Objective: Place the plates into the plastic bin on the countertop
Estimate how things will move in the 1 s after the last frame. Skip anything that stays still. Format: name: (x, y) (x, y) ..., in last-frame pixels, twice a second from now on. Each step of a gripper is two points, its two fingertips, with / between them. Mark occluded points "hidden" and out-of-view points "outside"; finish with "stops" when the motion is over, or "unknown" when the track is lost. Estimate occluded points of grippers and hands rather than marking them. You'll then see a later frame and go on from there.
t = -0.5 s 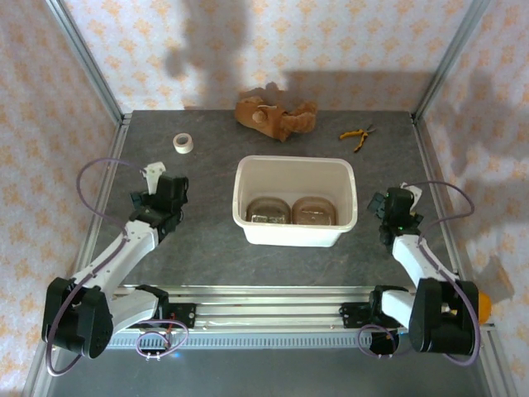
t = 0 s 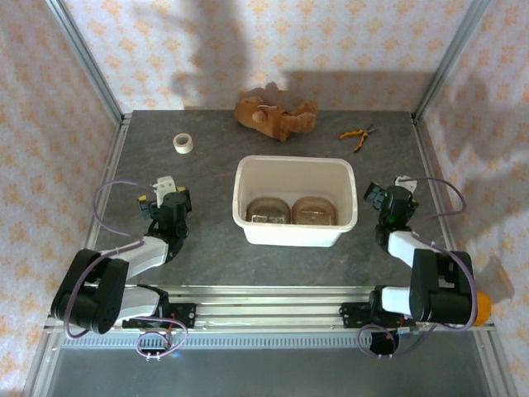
robot's left gripper: (145, 197)/(175, 190) (148, 188)/(178, 182) (152, 188)/(182, 183)
robot's right gripper: (378, 186)/(405, 198) (374, 181)/(400, 193) (356, 184)/(383, 190)

